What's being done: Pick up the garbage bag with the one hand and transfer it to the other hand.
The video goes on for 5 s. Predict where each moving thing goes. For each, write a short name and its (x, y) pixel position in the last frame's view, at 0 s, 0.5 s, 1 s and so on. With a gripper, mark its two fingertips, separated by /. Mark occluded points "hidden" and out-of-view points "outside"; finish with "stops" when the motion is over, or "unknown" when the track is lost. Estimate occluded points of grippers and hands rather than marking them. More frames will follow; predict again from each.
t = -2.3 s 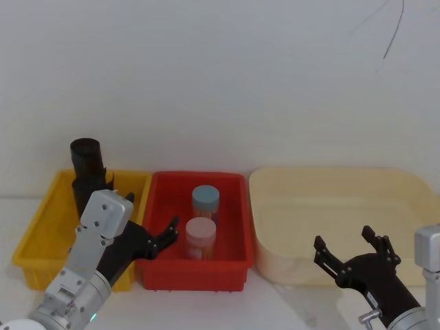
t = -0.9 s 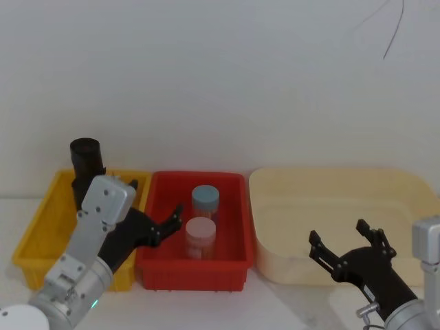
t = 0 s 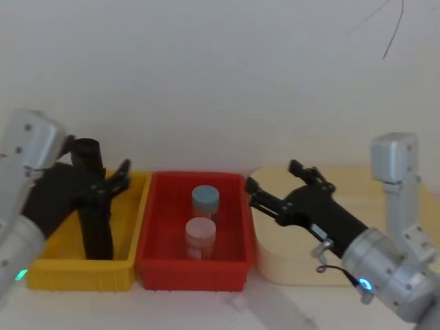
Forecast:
robot's left gripper: (76, 138)/(128, 164) (10, 146)/(63, 171) (26, 147)/(72, 174) (53, 166)/(94, 193) (61, 178)/(100, 202) (81, 184)/(117, 207) (89, 187)/(125, 211) (91, 188)/(126, 211) (91, 188)/(126, 211) (91, 188)/(126, 211) (98, 192)/(120, 206)
robot's right gripper: (245, 181)/(287, 162) (172, 189)/(214, 166) (156, 202)/(197, 178) (156, 211)/(196, 187) (164, 216)/(202, 193) (170, 220)/(207, 196) (170, 231)/(205, 206) (173, 233)/(207, 209) (178, 234)/(210, 210) (177, 241)/(208, 217) (180, 239)/(201, 222)

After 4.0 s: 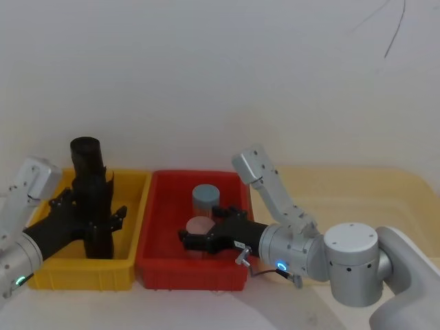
black garbage bag roll: (96, 221) (96, 220) (96, 220) (97, 220) (100, 183) (104, 145) (149, 115) (205, 86) (258, 75) (296, 87) (309, 93)
pink-lidded toothpick jar: (201, 240) (199, 240) (198, 241) (197, 241) (202, 214) (208, 186) (258, 166) (320, 147) (364, 147) (352, 185) (319, 219)
robot's left gripper: (91, 188)/(126, 211) (91, 188)/(126, 211) (98, 192)/(120, 206) (100, 193)/(118, 205) (99, 181)/(118, 193) (102, 125)/(122, 140) (144, 63)/(164, 80) (209, 40)/(227, 58) (271, 50)/(286, 67) (309, 62)/(323, 79) (319, 67)/(332, 84)
robot's right gripper: (178, 234)/(210, 210) (177, 241)/(208, 217) (180, 239)/(201, 222) (180, 239)/(200, 223) (179, 231)/(199, 215) (189, 181)/(210, 164) (236, 127)/(261, 110) (308, 111)/(336, 96) (353, 140)/(381, 127) (357, 153)/(395, 138) (348, 157)/(390, 138)

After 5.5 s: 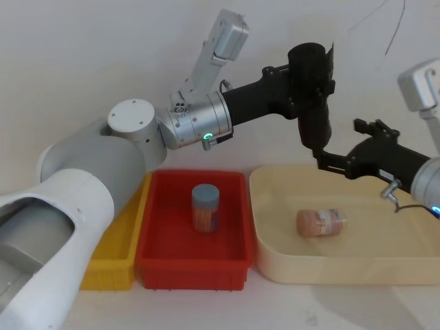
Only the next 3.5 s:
black garbage bag roll: (311, 95) (312, 95) (313, 95) (311, 96) (307, 95) (307, 95) (311, 96) (350, 101)
robot's left gripper: (322, 68)/(335, 85) (323, 68)/(336, 85) (323, 69)/(336, 86) (323, 69)/(336, 85) (323, 69)/(336, 85) (323, 69)/(336, 86) (318, 63)/(341, 94) (316, 62)/(342, 94)
robot's right gripper: (311, 149)/(350, 122) (286, 141)/(323, 108) (273, 132)/(310, 101) (273, 122)/(307, 96) (280, 114)/(300, 100) (280, 113)/(300, 99) (287, 113)/(307, 100) (329, 116)/(349, 104)

